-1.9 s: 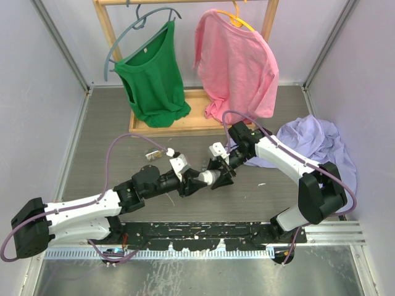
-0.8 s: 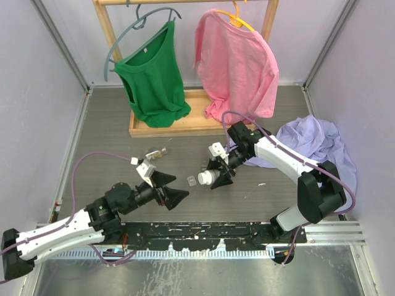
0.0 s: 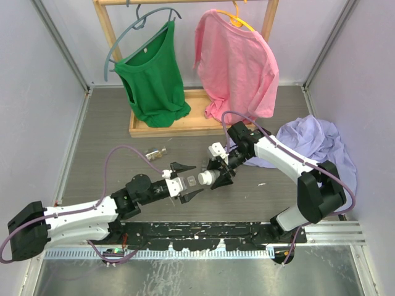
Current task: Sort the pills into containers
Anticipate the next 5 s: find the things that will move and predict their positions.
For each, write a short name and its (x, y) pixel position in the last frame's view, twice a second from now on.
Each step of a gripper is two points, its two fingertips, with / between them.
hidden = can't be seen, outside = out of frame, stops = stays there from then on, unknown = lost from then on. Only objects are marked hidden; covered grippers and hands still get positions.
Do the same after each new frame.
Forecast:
robot's left gripper: (196, 167)/(203, 188) (200, 170)/(205, 187) (201, 171)/(205, 185) (202, 173)/(206, 185) (202, 176)/(206, 183) (199, 176)/(205, 176) (196, 175)/(208, 173) (184, 176)/(196, 193) (194, 168)/(202, 193) (201, 167)/(206, 185) (203, 172)/(206, 183)

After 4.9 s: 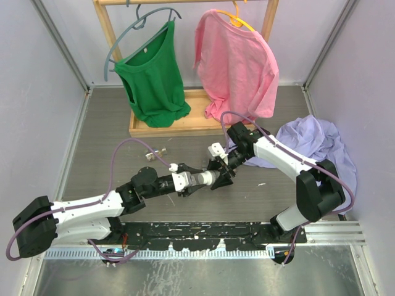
robot's left gripper: (203, 171)/(206, 184) (202, 175)/(205, 184) (198, 173)/(204, 176) (198, 175)/(204, 173) (198, 177)/(203, 173) (200, 178)/(204, 172) (200, 179)/(205, 169) (199, 179)/(205, 168) (199, 179)/(203, 172) (198, 177)/(201, 171) (167, 172)/(173, 167)

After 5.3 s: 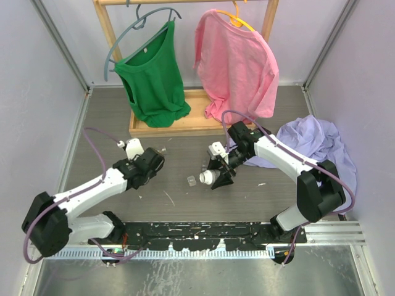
white pill bottle: (211, 177) (212, 175) (215, 172) (225, 150) (245, 104) (262, 90) (246, 109) (217, 143) (215, 169) stops
robot's left gripper: (140, 173)/(148, 170) (134, 174)/(142, 171) (133, 178)/(145, 173) (144, 164)/(165, 163) (141, 145)/(160, 147) (140, 149)/(158, 152) (140, 150)/(159, 153) (136, 153)/(155, 157) stops
robot's right gripper: (211, 187)/(205, 176) (212, 186)/(206, 174) (213, 184)/(207, 172) (220, 173)/(217, 159) (240, 86)/(251, 72) (256, 67)/(260, 49) (230, 113)/(231, 95) (213, 155)/(214, 142) (216, 179)/(216, 168) stops

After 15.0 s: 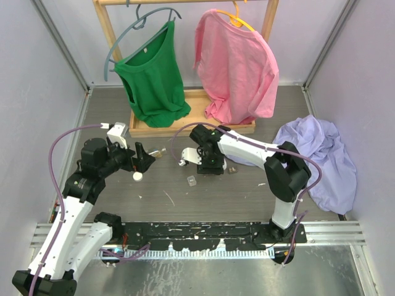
white pill bottle: (216, 164) (217, 164) (216, 166) (216, 166) (215, 164) (209, 158) (204, 155) (207, 167) (208, 173) stops
robot's left gripper: (135, 152)/(154, 157) (135, 152)/(154, 157) (135, 152)/(154, 157) (135, 152)/(154, 157) (135, 152)/(154, 157) (134, 152)/(154, 157) (134, 166)/(152, 161) (130, 178)/(144, 172) (131, 178)/(144, 173) stops
robot's right gripper: (218, 174)/(218, 162) (220, 173)/(219, 162) (219, 176)/(218, 164) (218, 175)/(217, 163) (218, 175)/(217, 164) (209, 168)/(209, 155) (193, 159)/(192, 146) (202, 180)/(198, 165) (203, 184)/(198, 170) stops

